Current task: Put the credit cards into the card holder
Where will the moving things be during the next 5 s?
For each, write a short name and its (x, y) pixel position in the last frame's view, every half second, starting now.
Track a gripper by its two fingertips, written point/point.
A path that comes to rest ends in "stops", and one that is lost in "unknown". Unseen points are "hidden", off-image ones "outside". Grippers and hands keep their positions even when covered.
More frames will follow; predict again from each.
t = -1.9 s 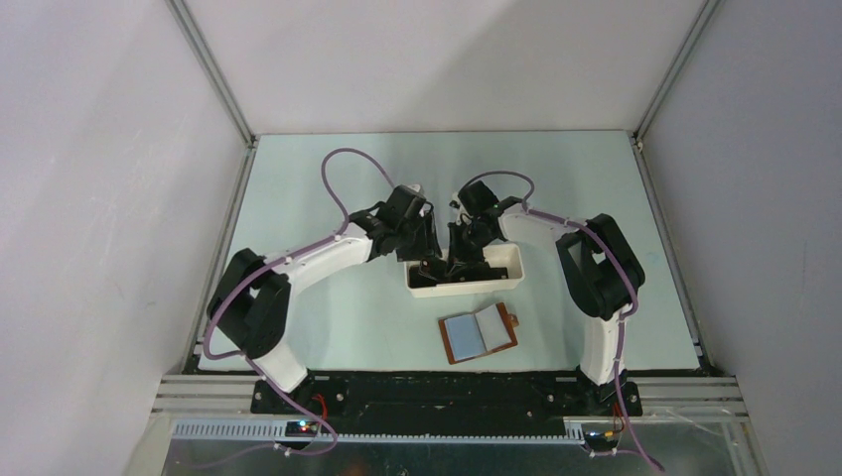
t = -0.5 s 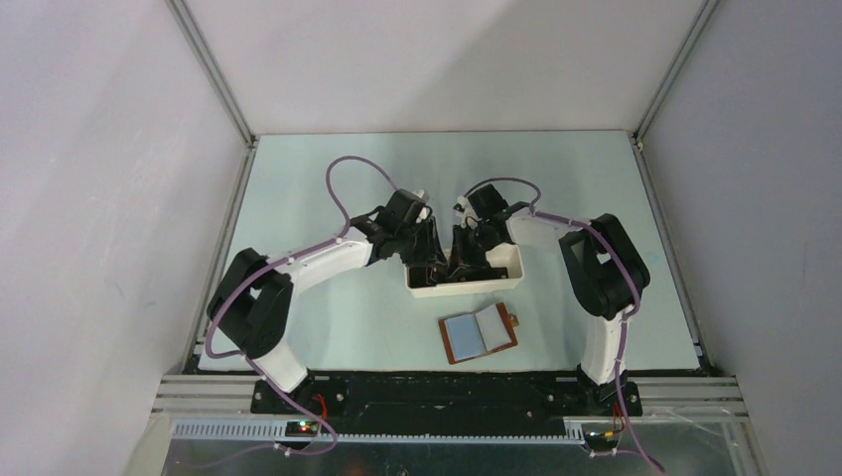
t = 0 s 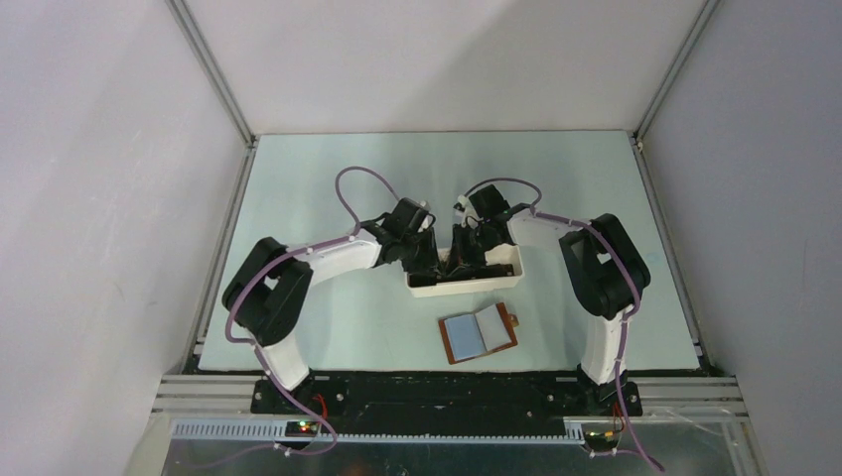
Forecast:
robot's left gripper: (437, 273)/(443, 272) (438, 275)/(440, 275) (442, 275)/(442, 275) (443, 274)/(443, 274) (443, 274)/(443, 274) (430, 262)/(452, 258) (424, 238)/(448, 243) (448, 275)/(455, 280) (449, 278)/(449, 278) (446, 255)/(446, 255) (448, 251)/(448, 251)
robot's right gripper: (445, 277)/(445, 277) (445, 276)/(445, 276) (469, 261)/(478, 262) (474, 270)/(483, 272) (472, 257)/(472, 257) (475, 249)/(475, 249) (470, 244)/(470, 244) (462, 268)/(462, 268) (463, 259)/(471, 258) (455, 259)/(461, 261) (444, 263)/(444, 263)

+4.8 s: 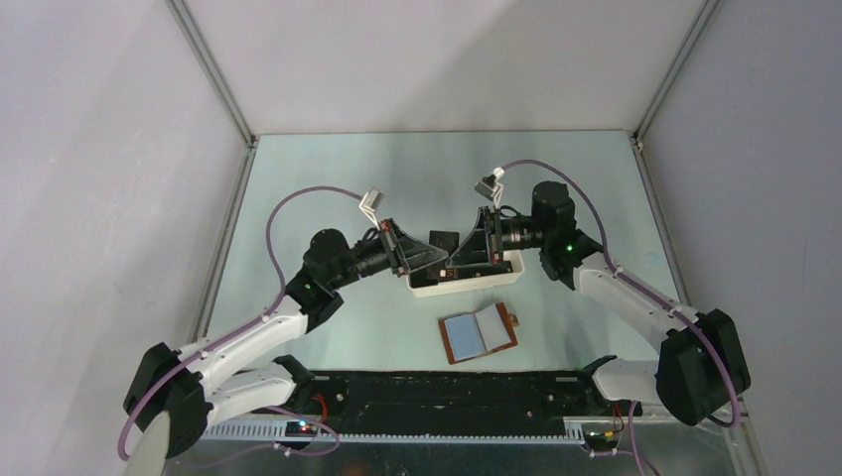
black credit card: (442, 254) (451, 262) (487, 317) (489, 319) (489, 320) (492, 321) stops
robot's left gripper: (448, 252)/(448, 252) (433, 268)/(442, 261) (421, 329)/(437, 320) (431, 334)/(443, 329) (443, 330)/(443, 330) (444, 329)/(444, 329) stops
robot's right gripper: (445, 263)/(445, 263) (453, 271)/(453, 271) (490, 325)/(490, 325) (493, 326)/(493, 326) (487, 327)/(487, 327) (494, 326)/(494, 326) stops

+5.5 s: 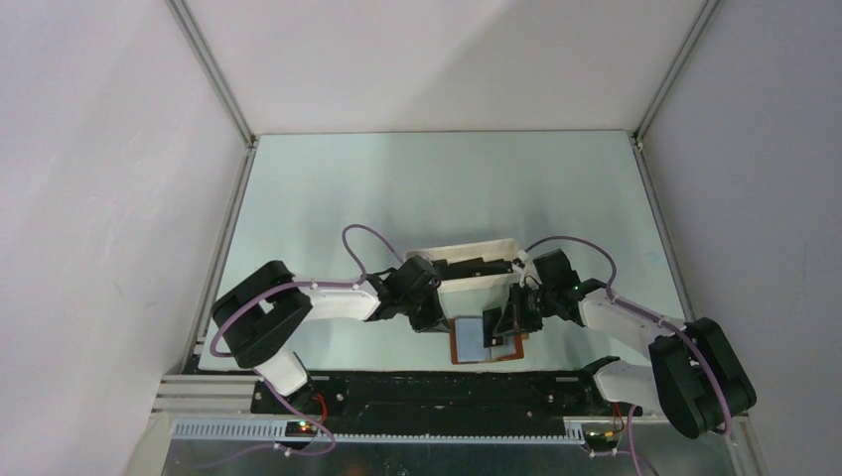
black credit card: (493, 327) (492, 329) (491, 335) (489, 338) (491, 347) (484, 344) stops
robot's right gripper: (495, 333)/(495, 333) (493, 334)/(493, 334) (491, 341)/(491, 341) (491, 343)/(491, 343) (492, 353)/(492, 353) (487, 350)/(487, 350) (487, 348)/(487, 348) (485, 343)/(485, 343) (482, 341)/(482, 341) (488, 338)/(489, 338) (475, 334)/(494, 338)

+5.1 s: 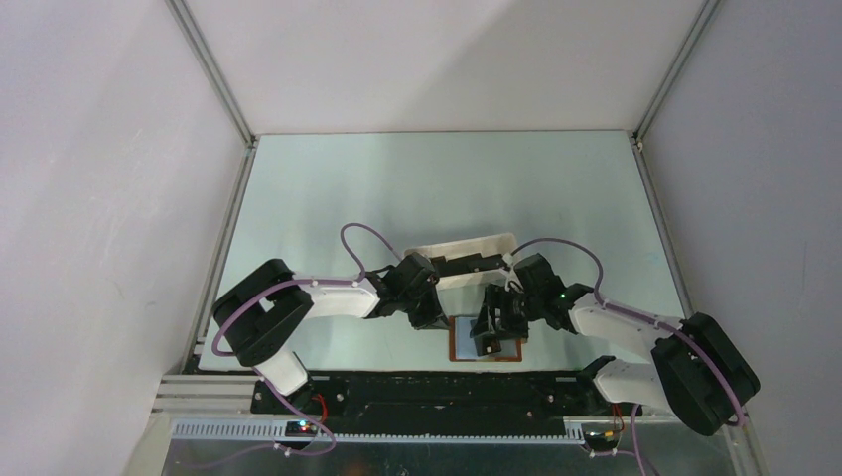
black credit card: (485, 339) (478, 339) (460, 341) (458, 341) (459, 335) (459, 334) (461, 333) (464, 333) (464, 334) hidden hidden
robot's left gripper: (450, 326)/(450, 326) (449, 325)/(449, 325) (446, 322)/(446, 322) (427, 329)/(434, 325) (425, 321)/(436, 316) (441, 326)/(448, 323) (447, 326)/(454, 323) (456, 321)/(462, 318) (463, 324)/(469, 321) (485, 322)/(498, 316) (494, 334)/(511, 326)
robot's right gripper: (471, 335)/(491, 338) (462, 339)/(483, 342) (449, 349)/(471, 350) (447, 335)/(471, 336) (459, 328)/(484, 326) (475, 332)/(475, 332) (472, 333)/(472, 333) (471, 333)/(471, 333) (473, 327)/(490, 325) (498, 307)/(517, 309) (501, 303)/(518, 306)

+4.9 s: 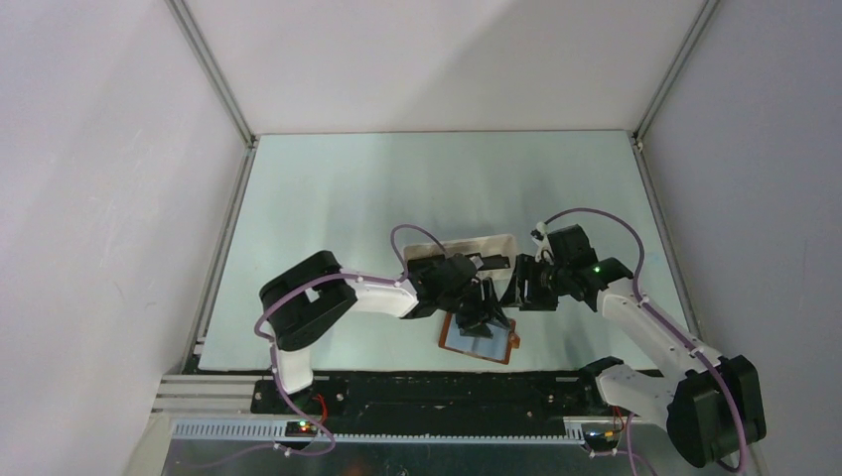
black credit card: hidden hidden (453, 264) (453, 264) (453, 264) (453, 264) (453, 264) (453, 262) (451, 261) (443, 255) (441, 241)
robot's left gripper: (494, 334)/(511, 327) (484, 307)/(504, 297) (436, 279)/(457, 270) (418, 256)/(431, 253) (424, 267)/(442, 263) (434, 268)/(446, 264) (439, 260)/(442, 259) (449, 259)/(449, 259) (445, 257)/(445, 257) (433, 250)/(433, 250) (425, 241)/(425, 241)
robot's right gripper: (501, 303)/(518, 307) (496, 283)/(512, 286) (491, 274)/(502, 277) (470, 260)/(482, 263) (453, 264)/(462, 265) (468, 275)/(468, 275) (467, 276)/(467, 276) (466, 273)/(466, 273) (467, 258)/(470, 258) (470, 253)/(486, 256) (464, 244)/(479, 254)

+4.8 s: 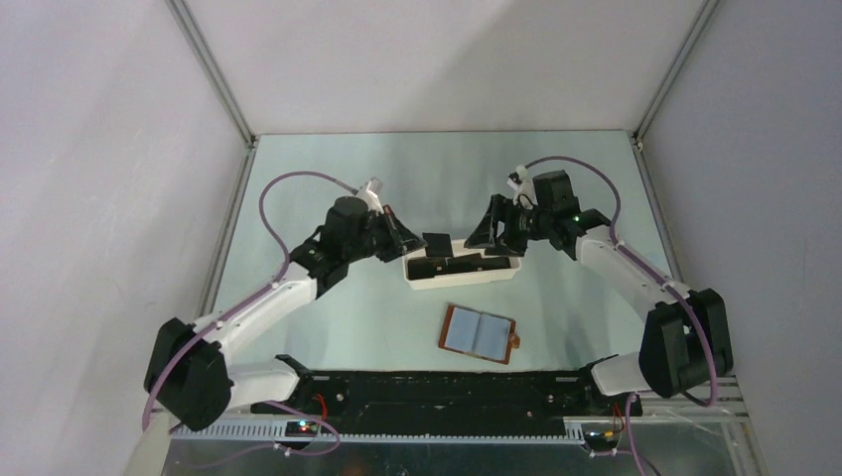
black credit card: (438, 246) (445, 233) (452, 240) (467, 271) (481, 302) (481, 302) (463, 274) (463, 263) (470, 273) (482, 307) (491, 321)
robot's left gripper: (425, 242)/(425, 242) (428, 232)/(428, 232) (429, 237)/(430, 237) (424, 257)/(439, 255) (460, 297)/(466, 302) (473, 317)/(473, 317) (456, 286)/(456, 286) (472, 281)/(472, 281) (470, 282)/(474, 280) (427, 312)/(444, 302) (426, 333)/(438, 328)
robot's right gripper: (467, 244)/(484, 251) (460, 236)/(468, 248) (447, 229)/(447, 229) (462, 248)/(462, 248) (473, 298)/(473, 298) (473, 298)/(474, 298) (485, 269)/(498, 270) (470, 269)/(472, 272) (470, 265)/(470, 265) (484, 301)/(484, 301) (493, 324)/(493, 324)

